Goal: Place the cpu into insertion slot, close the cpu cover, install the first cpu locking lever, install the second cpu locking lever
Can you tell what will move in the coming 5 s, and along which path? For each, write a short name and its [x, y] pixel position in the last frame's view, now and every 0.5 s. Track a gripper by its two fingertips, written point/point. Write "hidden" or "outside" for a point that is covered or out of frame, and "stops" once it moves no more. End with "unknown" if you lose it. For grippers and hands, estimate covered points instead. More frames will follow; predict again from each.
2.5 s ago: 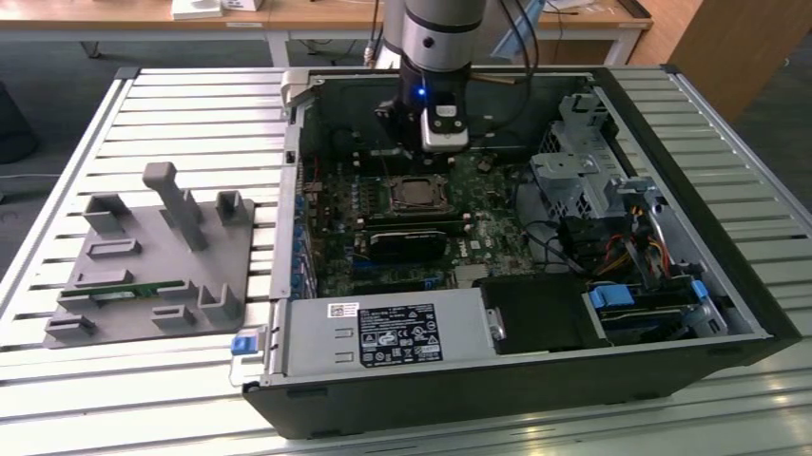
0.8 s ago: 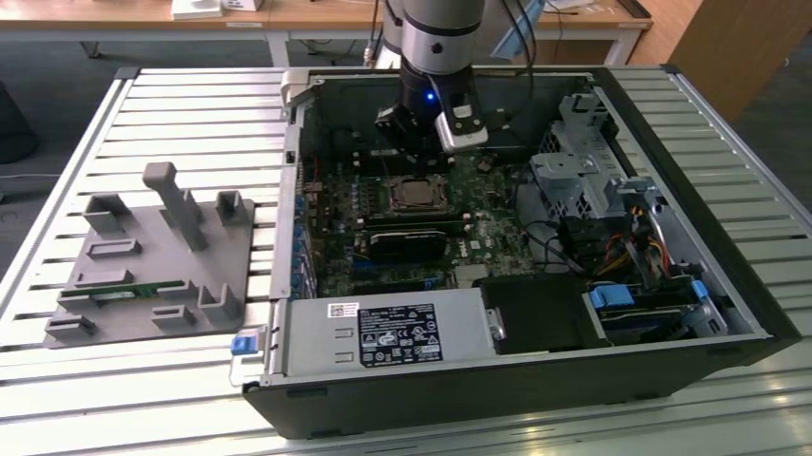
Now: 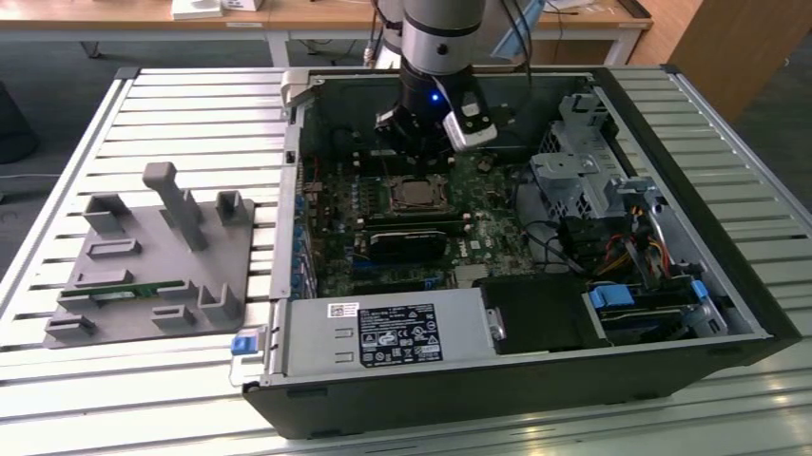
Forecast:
gripper: [420, 183]/[419, 183] [416, 183]/[416, 183] [410, 184]/[409, 184] [404, 184]/[403, 184] [401, 184]/[401, 184] [392, 185]/[392, 185] [386, 183]/[386, 183] [382, 179]/[382, 179] [376, 179]/[375, 179] [374, 174]/[374, 174] [372, 168]/[372, 168]

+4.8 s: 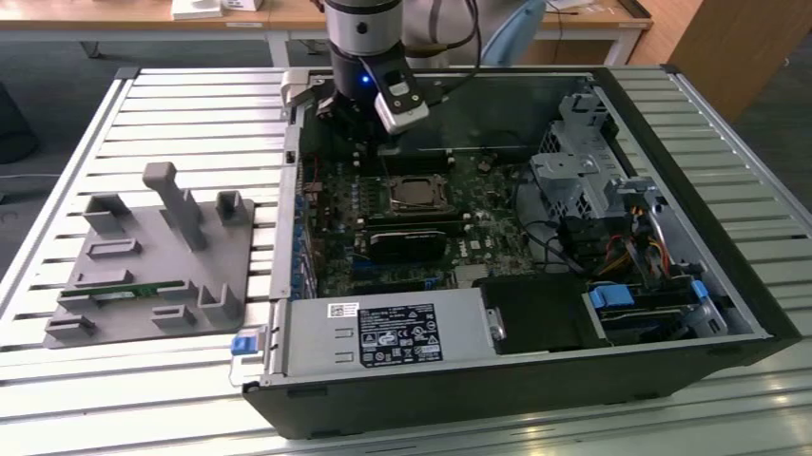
metal CPU locking lever: [386, 168] [387, 168] [388, 167] [388, 166] [389, 165] [393, 165] [397, 165] [401, 166] stops
gripper: [373, 170]/[373, 170] [370, 166]/[370, 166] [370, 163]/[369, 163] [373, 162]/[373, 162] [383, 161]/[383, 161] [399, 160]/[398, 160] [401, 158]/[401, 158] [403, 160]/[403, 160] [406, 162]/[405, 162] stops

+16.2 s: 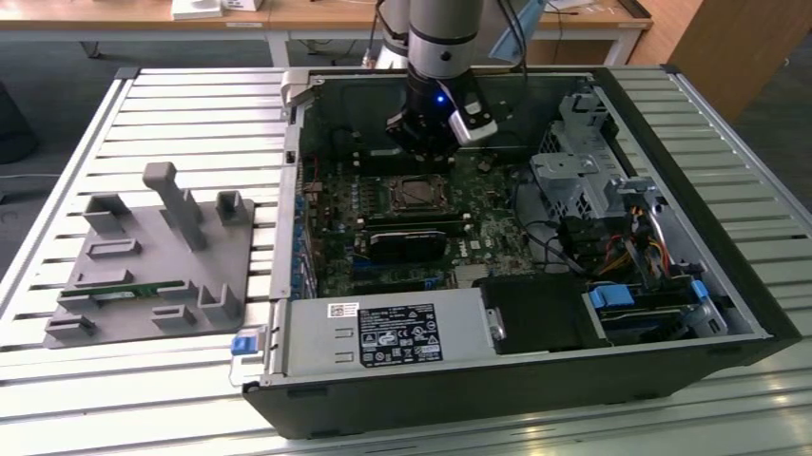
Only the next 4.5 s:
gripper: [427, 179]/[427, 179] [427, 179]/[427, 179] [428, 173]/[428, 173] [429, 168]/[429, 168] [430, 172]/[429, 172] [432, 180]/[431, 180] [433, 187]/[433, 187] [434, 192]/[434, 192] [432, 194]/[431, 194] [433, 200]/[433, 200]

